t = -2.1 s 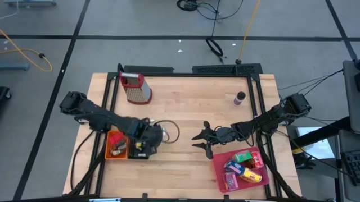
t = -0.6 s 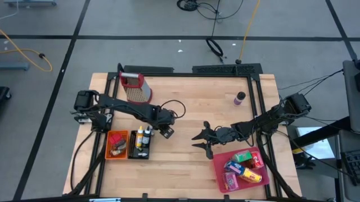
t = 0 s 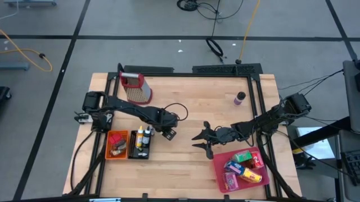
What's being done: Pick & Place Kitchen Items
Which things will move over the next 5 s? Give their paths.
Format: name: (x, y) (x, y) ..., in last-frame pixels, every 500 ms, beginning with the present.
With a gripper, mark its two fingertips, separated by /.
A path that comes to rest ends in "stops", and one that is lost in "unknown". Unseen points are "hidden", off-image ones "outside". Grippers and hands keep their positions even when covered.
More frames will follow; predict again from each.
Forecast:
robot's left gripper: (162, 130)/(167, 134) (163, 131)/(164, 132) (159, 129)/(161, 131) (143, 138)/(145, 140) (142, 139)/(144, 142) (142, 138)/(145, 141) (144, 128)/(148, 135) (147, 114)/(150, 121) (150, 115)/(152, 122) stops

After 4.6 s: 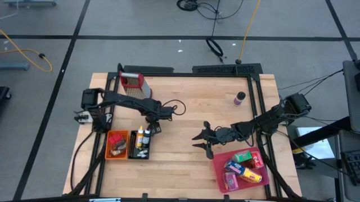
robot's left gripper: (150, 118)/(152, 125) (150, 118)/(152, 124) (150, 120)/(150, 121) (152, 116)/(152, 117) (148, 117)/(149, 119) (144, 130)/(144, 132) (144, 130)/(145, 132) (143, 129)/(145, 134) (146, 119)/(149, 123) (147, 118)/(150, 122) (147, 122)/(149, 126)

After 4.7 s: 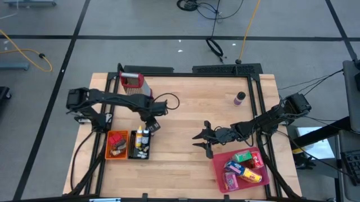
robot's left gripper: (147, 119)/(150, 123) (147, 122)/(149, 126) (148, 123)/(151, 127) (147, 123)/(151, 128) (146, 126)/(149, 130) (148, 126)/(149, 128) (149, 126)/(150, 128) (154, 128)/(155, 130) (150, 144)/(150, 146) (141, 146)/(142, 148) (142, 145)/(143, 147)

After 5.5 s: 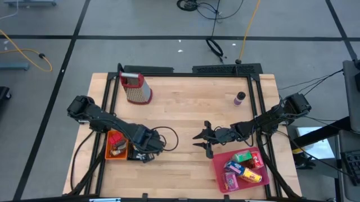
robot's left gripper: (142, 144)/(143, 148) (148, 135)/(148, 141) (154, 132)/(153, 137) (153, 133)/(151, 137) (151, 130)/(149, 135) (151, 134)/(151, 136) (154, 133)/(154, 136) (154, 129)/(156, 135) (150, 123)/(155, 128) (145, 125)/(150, 129) (144, 128)/(149, 132)

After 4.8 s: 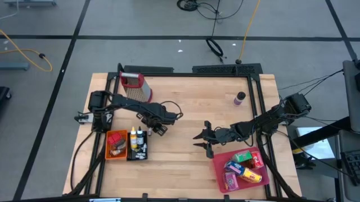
small grey bottle: (150, 132) (150, 132) (150, 133) hidden hidden hidden hidden hidden (138, 149) stops
robot's left gripper: (144, 126)/(149, 130) (146, 132)/(151, 135) (150, 134)/(153, 135) (152, 129)/(154, 130) (150, 124)/(152, 126) (140, 134)/(142, 136) (138, 141)/(140, 143) (141, 139)/(144, 144) (157, 118)/(161, 123) (187, 120)/(189, 126) (201, 124)/(201, 130)
robot's right gripper: (193, 144)/(193, 139) (193, 144)/(193, 139) (193, 144)/(193, 139) (193, 144)/(193, 139) (193, 144)/(193, 139) (193, 142)/(193, 137) (193, 142)/(193, 137) (193, 142)/(193, 137) (194, 126)/(196, 122) (214, 105)/(217, 101) (234, 101)/(238, 98)

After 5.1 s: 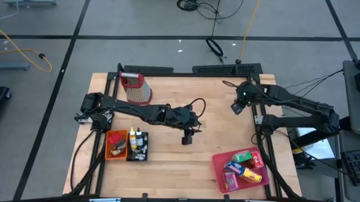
purple bottle with black cap: hidden hidden hidden hidden hidden (237, 98) (230, 97) (218, 105) (210, 115) (208, 118) (205, 121)
robot's left gripper: (201, 124)/(201, 130) (201, 124)/(201, 130) (201, 124)/(201, 130) (201, 124)/(201, 130) (201, 124)/(201, 130) (201, 124)/(201, 130) (202, 123)/(202, 129) (202, 120)/(202, 127) (201, 117)/(202, 124) stops
robot's right gripper: (235, 101)/(239, 98) (238, 97)/(245, 93) (238, 97)/(245, 92) (238, 99)/(246, 94) (236, 98)/(243, 94) (237, 98)/(243, 94) (229, 95)/(235, 91) (216, 104)/(218, 99) (209, 118)/(211, 112) (207, 121)/(209, 114) (204, 125)/(205, 118)

